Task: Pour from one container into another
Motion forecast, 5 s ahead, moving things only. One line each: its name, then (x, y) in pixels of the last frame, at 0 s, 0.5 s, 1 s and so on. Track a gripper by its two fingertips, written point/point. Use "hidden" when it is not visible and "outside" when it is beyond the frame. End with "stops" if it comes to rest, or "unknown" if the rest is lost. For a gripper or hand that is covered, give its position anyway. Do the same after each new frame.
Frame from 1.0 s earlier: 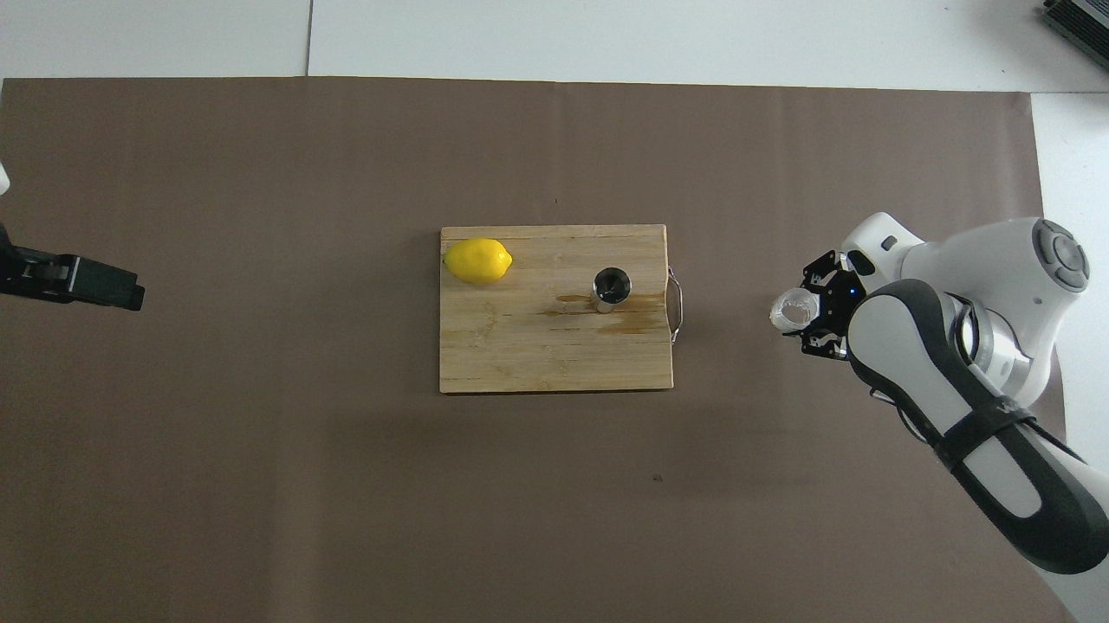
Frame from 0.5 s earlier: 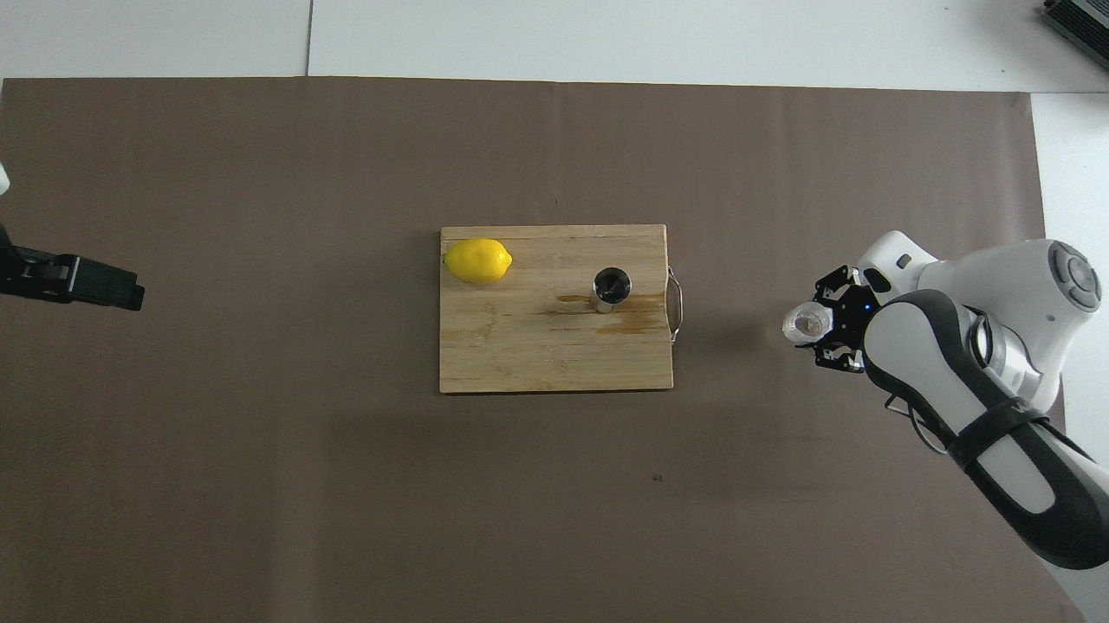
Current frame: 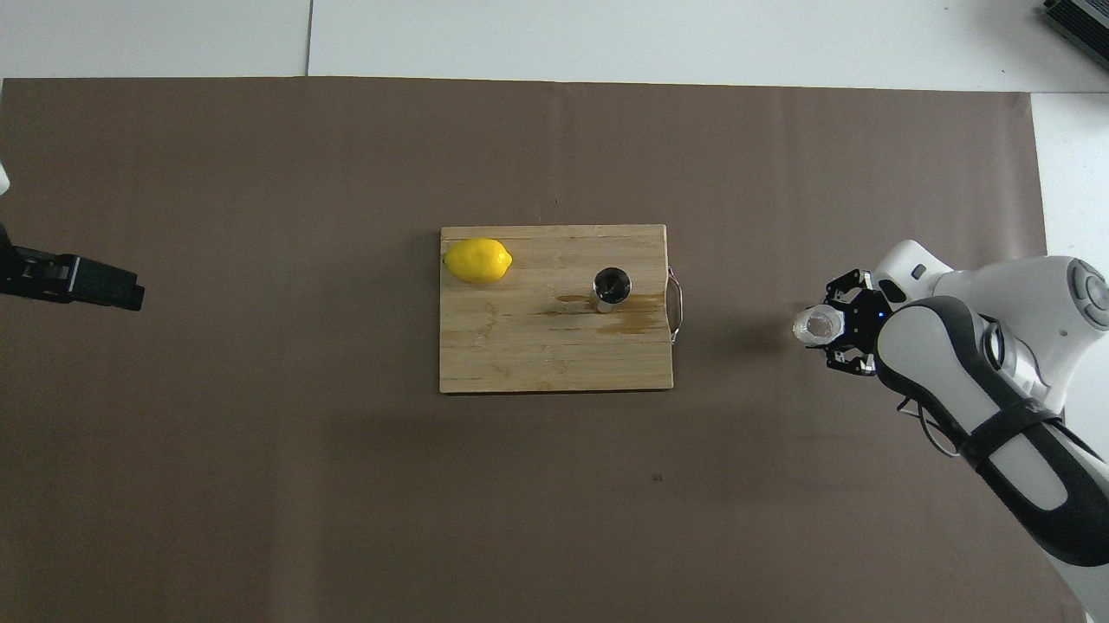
robot's right gripper: (809, 311)/(809, 343) (812, 300)/(813, 353) (825, 292)/(820, 354) (878, 284)/(848, 345) (922, 251)/(859, 295) (929, 254)/(847, 262) (968, 273)/(882, 254) (987, 286)/(897, 267) (1001, 289)/(907, 275) (1034, 297)/(941, 279) (1031, 303)/(937, 285)

